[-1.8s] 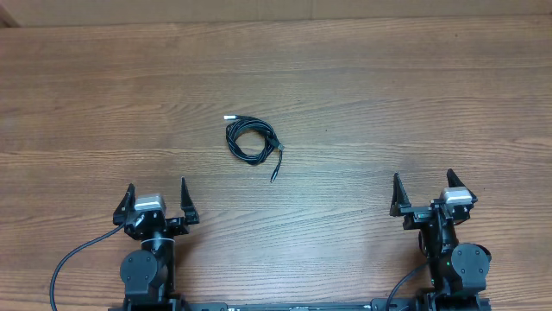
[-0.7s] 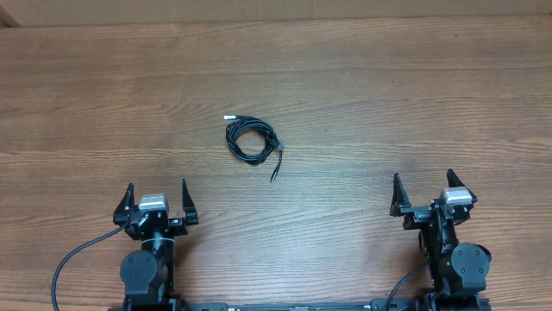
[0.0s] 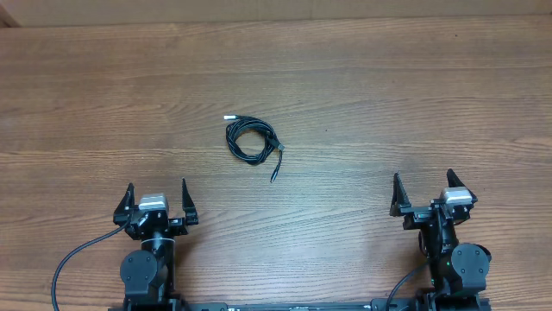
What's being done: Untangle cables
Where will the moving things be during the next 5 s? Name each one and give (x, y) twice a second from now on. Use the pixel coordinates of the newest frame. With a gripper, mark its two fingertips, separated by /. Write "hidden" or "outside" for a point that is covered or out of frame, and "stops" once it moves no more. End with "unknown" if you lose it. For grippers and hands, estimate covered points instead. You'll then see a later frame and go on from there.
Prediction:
robot's left gripper: (135, 185)/(183, 181) (135, 185)/(183, 181) (135, 185)/(183, 181) (135, 185)/(183, 181) (135, 185)/(183, 181) (135, 185)/(183, 181) (135, 185)/(183, 181) (135, 185)/(183, 181) (143, 183)/(190, 182) (176, 171)/(219, 187) (178, 167)/(221, 181)

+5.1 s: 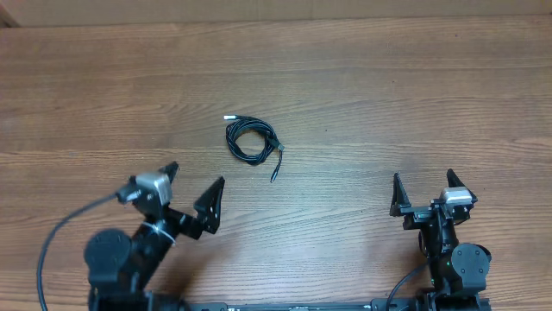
coiled black cable bundle: (253, 141) (253, 141) (253, 141) (253, 141) (254, 144) (257, 148) (262, 163) (267, 181) (267, 181) (260, 192) (266, 187)
robot's left gripper: (178, 164)/(220, 176) (189, 169)/(227, 170) (195, 172)/(229, 159) (212, 153)/(239, 145) (222, 149)/(241, 142) (236, 152)/(236, 152) (246, 185)/(246, 185) (227, 177)/(259, 172) (236, 181)/(248, 182) (241, 184)/(241, 184) (239, 189)/(256, 172)

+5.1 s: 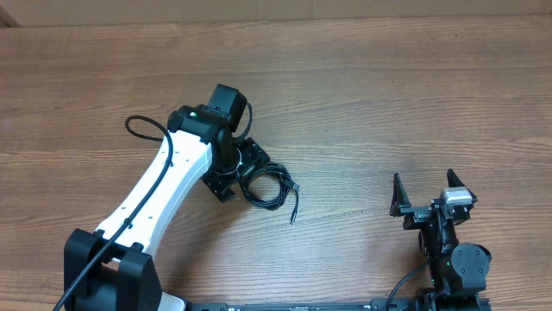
coiled black cable bundle: (267, 186) (267, 186) (267, 186) (268, 187) (270, 191) (260, 182) (260, 182) (265, 186) (255, 192) (260, 176) (261, 176)
robot's left gripper: (236, 193)/(263, 168) (222, 149)/(255, 154) (243, 165)/(263, 177) (250, 175)/(257, 180) (250, 185)/(250, 185) (229, 171)/(267, 174) (223, 210)/(258, 192) (241, 202)/(253, 194) (232, 191)/(233, 191) (236, 177)/(236, 177) (237, 173)/(238, 174)

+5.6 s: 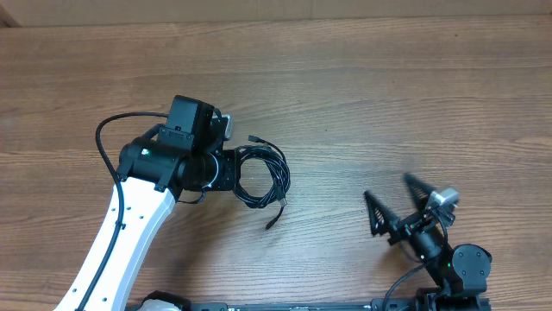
coiled black cable bundle: (262, 176) (263, 175) (265, 180) (273, 191) (281, 203) (283, 201) (283, 200) (274, 196) (276, 194) (282, 192) (279, 179)
robot's left gripper: (237, 175)/(237, 175) (237, 175)/(237, 175) (243, 173)/(243, 173) (263, 179)/(264, 179) (271, 181)/(271, 182) (271, 181)/(271, 181) (274, 181)/(274, 182) (259, 178)/(259, 178) (259, 177)/(260, 178) (274, 172)/(274, 172) (272, 158)/(272, 158)
robot's right gripper: (367, 194)/(400, 176) (354, 213)/(369, 196) (361, 192)/(378, 195) (348, 169)/(356, 174) (319, 170)/(325, 176) (305, 176)/(311, 181) (301, 175)/(309, 182) (306, 167)/(312, 172) (299, 172)/(305, 177) (289, 177)/(289, 177) (282, 179)/(282, 179)

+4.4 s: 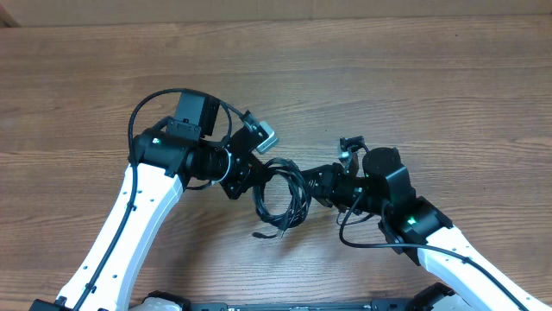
coiled black cable bundle: (282, 194) (283, 184) (263, 157) (253, 155) (250, 153) (263, 160) (279, 165) (281, 171) (286, 169) (290, 163) (292, 162)
robot's left gripper: (269, 176)/(269, 176) (275, 163)/(276, 163) (248, 144)/(248, 144) (223, 150)/(223, 150) (221, 153)/(222, 153) (238, 170)/(238, 169) (255, 178)/(255, 178) (240, 169)/(273, 168) (255, 177)/(269, 181) (219, 199)/(222, 199) (242, 182)/(255, 177)
robot's right gripper: (294, 179)/(294, 179) (281, 177)/(281, 177) (277, 184)/(289, 189) (284, 178)/(306, 190) (277, 176)/(295, 182) (279, 173)/(296, 179) (286, 174)/(287, 175) (286, 179)/(286, 179) (288, 178)/(289, 178) (300, 167)/(300, 167) (301, 166)/(302, 166)

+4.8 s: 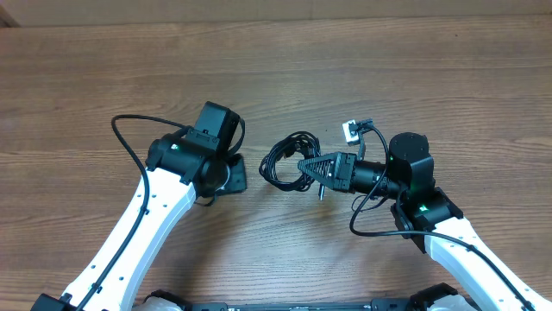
robot's left gripper: (225, 183)/(240, 180) (243, 184)/(257, 174) (244, 170)/(258, 158) (248, 169)/(266, 159) (250, 170)/(268, 161) (250, 174)/(266, 166) (254, 179)/(273, 172) (273, 187)/(287, 184) (279, 202)/(283, 201) (248, 202)/(257, 200) (202, 201)/(213, 195)
robot's right gripper: (302, 165)/(302, 165) (301, 166)/(301, 166) (301, 166)/(302, 166) (301, 166)/(302, 166) (302, 166)/(302, 166) (302, 166)/(302, 166) (301, 166)/(302, 166) (300, 162)/(300, 162) (298, 160)/(298, 160) (296, 160)/(296, 160) (303, 148)/(303, 148)

